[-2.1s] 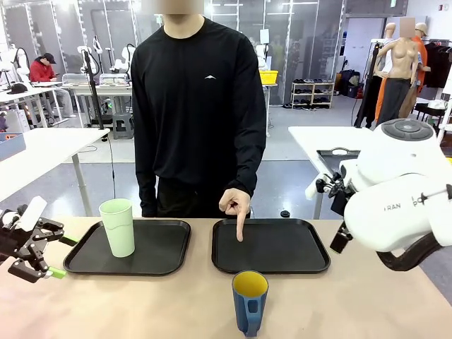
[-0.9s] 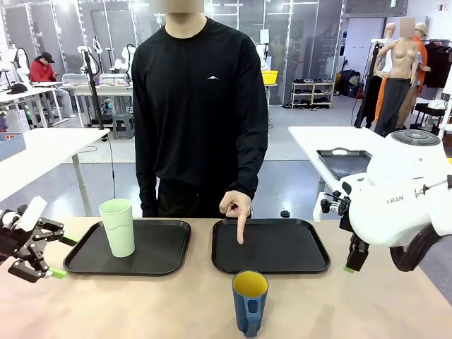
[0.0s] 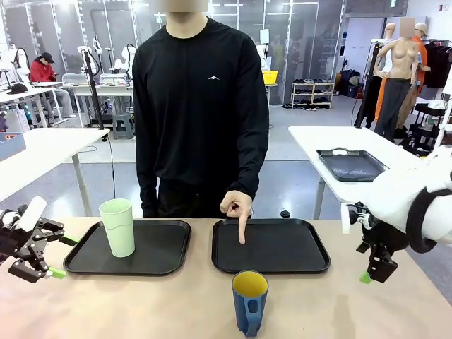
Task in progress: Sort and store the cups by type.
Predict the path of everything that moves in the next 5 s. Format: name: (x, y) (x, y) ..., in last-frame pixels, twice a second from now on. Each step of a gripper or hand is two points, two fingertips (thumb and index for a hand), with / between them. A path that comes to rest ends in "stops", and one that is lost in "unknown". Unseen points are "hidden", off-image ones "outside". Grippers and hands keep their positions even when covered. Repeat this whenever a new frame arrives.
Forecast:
robot's right gripper: (362, 254)/(365, 282) (336, 252)/(338, 282) (320, 251)/(323, 282) (320, 251)/(323, 281) (302, 262)/(312, 294) (283, 267)/(296, 297) (263, 269)/(275, 298) (256, 276)/(268, 306) (252, 276)/(265, 307) (248, 279)/(261, 311) (241, 286)/(253, 317)

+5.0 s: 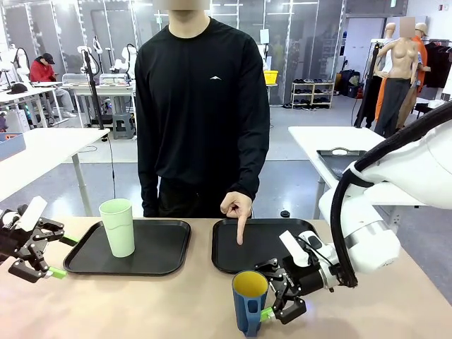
blue mug with yellow interior: (250, 302) (250, 302) (247, 299) (251, 292) (260, 269) (270, 239) (275, 215) (272, 202) (271, 205) (271, 217) (271, 228)
human hand on the right: (223, 213)/(239, 244) (224, 214)/(240, 246) (227, 209)/(241, 234) (242, 199)/(246, 204) (250, 213)/(252, 218) stops
robot's right gripper: (241, 286)/(253, 317) (238, 287)/(249, 318) (234, 289)/(241, 310) (235, 286)/(243, 311) (248, 257)/(255, 282) (258, 229)/(264, 253) (267, 202)/(270, 220) (267, 193)/(268, 207) (267, 193)/(268, 207) (267, 206)/(267, 220) (267, 219)/(267, 233)

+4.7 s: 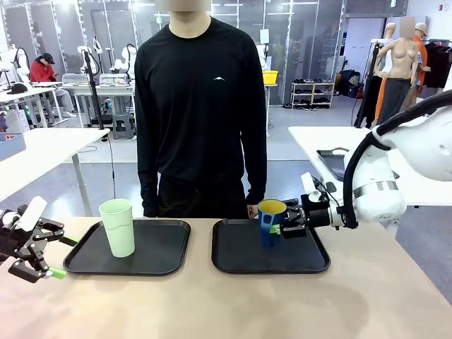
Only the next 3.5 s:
robot's right gripper: (267, 213)/(268, 228) (268, 221)/(267, 234) (269, 221)/(268, 237) (270, 222)/(269, 238) (277, 221)/(277, 238) (296, 220)/(296, 235) (306, 221)/(305, 236) (305, 221)/(305, 237)

